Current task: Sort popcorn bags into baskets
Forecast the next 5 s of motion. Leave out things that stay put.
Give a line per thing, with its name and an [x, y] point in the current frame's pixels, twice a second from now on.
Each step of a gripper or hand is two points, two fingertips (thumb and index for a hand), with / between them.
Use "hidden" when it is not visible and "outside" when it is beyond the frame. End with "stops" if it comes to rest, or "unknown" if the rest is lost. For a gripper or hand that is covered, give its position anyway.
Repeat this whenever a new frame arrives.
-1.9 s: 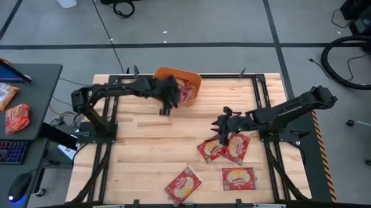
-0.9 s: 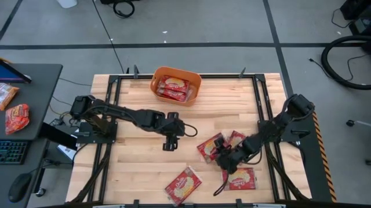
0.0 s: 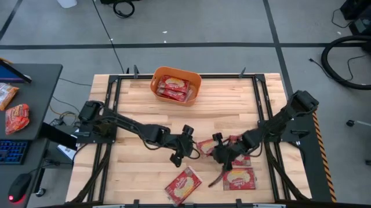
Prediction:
red popcorn bag: [210, 147] [208, 146] [207, 147] [193, 121] [176, 93] [175, 88] [177, 87] [181, 87] stops
robot's left gripper: [196, 143]/[192, 151] [200, 143]/[195, 153] [198, 145]/[197, 147] [186, 125]/[186, 126] [169, 97]/[170, 98] [162, 87]/[163, 88] [167, 86]/[170, 90] [185, 97]/[187, 104] [192, 135]/[189, 142] [189, 169]/[184, 176] [188, 174]/[184, 181]
robot's right gripper: [210, 155]/[210, 154] [205, 151]/[205, 151] [202, 150]/[202, 149] [210, 139]/[210, 133] [208, 136]/[209, 131] [205, 133]/[205, 127] [205, 134]/[205, 128] [208, 138]/[208, 132] [218, 150]/[218, 145] stops

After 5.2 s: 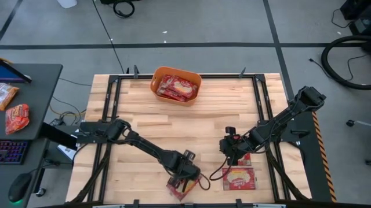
red popcorn bag: [185, 183] [185, 179] [186, 175] [183, 155] [177, 128] [176, 124] [176, 121] [175, 118] [174, 116] [172, 120] [178, 99]
robot's left gripper: [188, 167]/[185, 174] [183, 135]/[182, 142] [190, 174]/[186, 180] [185, 158]/[183, 164] [184, 134]/[184, 139] [186, 129]/[187, 138] [181, 125]/[183, 133] [174, 121]/[175, 127] [171, 120]/[171, 120] [168, 118]/[168, 118] [170, 95]/[170, 95]

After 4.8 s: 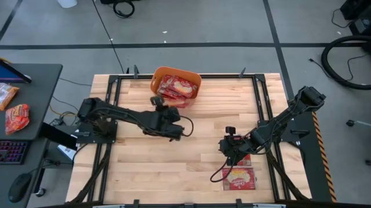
red popcorn bag: [177, 105] [180, 91] [176, 85] [173, 81] stops
red popcorn bag: [240, 150] [240, 150] [240, 150] [240, 150] [218, 150] [203, 150] [198, 150] [199, 150] [201, 149] [196, 140] [190, 129]
robot's left gripper: [168, 106]/[168, 106] [172, 85]/[172, 85] [169, 79]/[169, 82] [181, 101]/[180, 107] [174, 119]/[173, 125] [176, 136]/[174, 142] [186, 145]/[183, 152] [191, 143]/[187, 149] [191, 144]/[190, 146] [190, 143]/[190, 143] [185, 132]/[185, 132]
robot's right gripper: [219, 149]/[219, 144] [219, 149]/[218, 144] [220, 149]/[219, 144] [240, 150]/[240, 144] [233, 151]/[232, 145] [213, 146]/[212, 140] [221, 155]/[221, 149] [222, 157]/[222, 151] [221, 156]/[221, 150] [221, 156]/[221, 150] [222, 153]/[222, 147]

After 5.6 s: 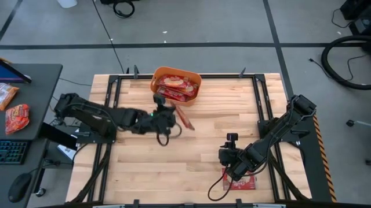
red popcorn bag: [183, 116] [180, 101] [177, 87] [176, 81] stops
red popcorn bag: [239, 179] [239, 179] [239, 179] [239, 179] [239, 179] [239, 179] [239, 179] [232, 173] [211, 150] [207, 144] [208, 144]
robot's left gripper: [176, 107]/[176, 107] [172, 79]/[172, 79] [169, 84]/[169, 86] [178, 107]/[176, 113] [178, 118]/[177, 124] [185, 129]/[183, 137] [185, 139]/[183, 147] [189, 143]/[186, 151] [191, 140]/[189, 148] [191, 137]/[190, 146] [197, 139]/[195, 147]
robot's right gripper: [221, 152]/[221, 147] [218, 154]/[218, 148] [218, 155]/[218, 149] [233, 175]/[231, 169] [238, 176]/[237, 170] [215, 158]/[214, 152] [232, 184]/[229, 178] [234, 176]/[232, 171] [205, 153]/[204, 149] [225, 158]/[224, 154] [224, 161]/[224, 156]

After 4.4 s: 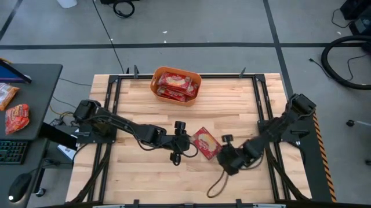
red popcorn bag: [206, 144] [208, 144] [208, 144] [208, 142] [203, 138] [200, 116] [188, 83] [181, 83] [178, 81] stops
robot's left gripper: [191, 137]/[190, 145] [195, 139]/[193, 147] [196, 138]/[194, 145] [194, 139]/[193, 140] [191, 134]/[191, 134] [189, 112]/[189, 112] [177, 77]/[177, 77] [166, 77]/[166, 77] [164, 84]/[165, 88] [157, 104]/[158, 108] [159, 110]/[160, 114]
robot's right gripper: [221, 156]/[220, 151] [225, 162]/[225, 157] [222, 159]/[222, 154] [222, 160]/[222, 156] [227, 159]/[227, 154] [227, 159]/[227, 154] [226, 160]/[226, 155] [225, 160]/[225, 155] [226, 162]/[226, 158] [225, 157]/[224, 152] [224, 147]/[222, 142]

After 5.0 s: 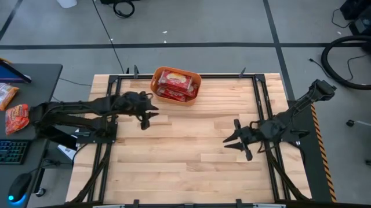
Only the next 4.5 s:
human hand: outside outside outside outside outside outside outside [1, 202]/[5, 194] [4, 197]/[12, 186] [7, 191]/[19, 178]
robot's left gripper: [159, 110]/[160, 114] [155, 111]/[156, 115] [150, 112]/[150, 116] [146, 118]/[146, 121] [146, 126]/[146, 126] [147, 121]/[147, 122] stops
robot's right gripper: [224, 147]/[222, 142] [223, 139]/[222, 136] [224, 134]/[224, 131] [230, 123]/[230, 122] [229, 133]/[229, 131] stops

